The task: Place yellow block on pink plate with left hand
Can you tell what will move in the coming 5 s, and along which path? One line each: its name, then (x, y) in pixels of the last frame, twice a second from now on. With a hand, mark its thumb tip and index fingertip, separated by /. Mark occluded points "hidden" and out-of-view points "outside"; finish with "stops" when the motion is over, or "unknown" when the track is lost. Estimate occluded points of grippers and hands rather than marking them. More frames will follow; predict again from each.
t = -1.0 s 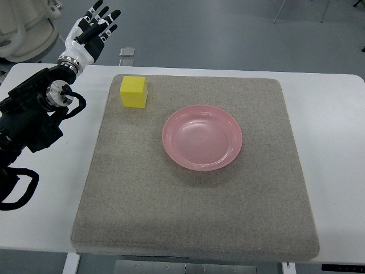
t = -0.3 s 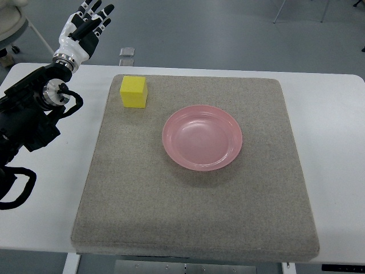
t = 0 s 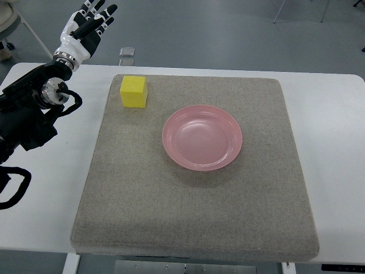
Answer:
yellow block: (134, 92) (134, 92) (134, 92) (134, 92) (134, 92) (134, 92) (134, 92) (132, 92) (134, 88) (167, 88) (186, 105)
left robot hand: (116, 6)/(95, 0) (138, 29)/(128, 0) (132, 86)/(145, 45) (131, 93)/(148, 55) (130, 101)/(151, 65) (130, 105)/(151, 72) (130, 110)/(150, 80) (132, 101)/(144, 82) (136, 96)/(147, 78) (166, 98)/(181, 79) (182, 116)/(202, 99)

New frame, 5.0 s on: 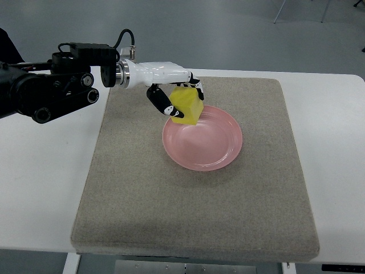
yellow block: (186, 106) (200, 123) (200, 132) (201, 132) (205, 132) stops
left robot hand: (182, 116)/(202, 99) (196, 133)/(216, 119) (195, 141)/(216, 128) (194, 142)/(218, 127) (188, 140)/(224, 116) (166, 120)/(197, 90) (142, 89)/(159, 52) (127, 59)/(125, 18) (121, 39)/(102, 8) (115, 15)/(95, 0) (106, 1)/(86, 0)

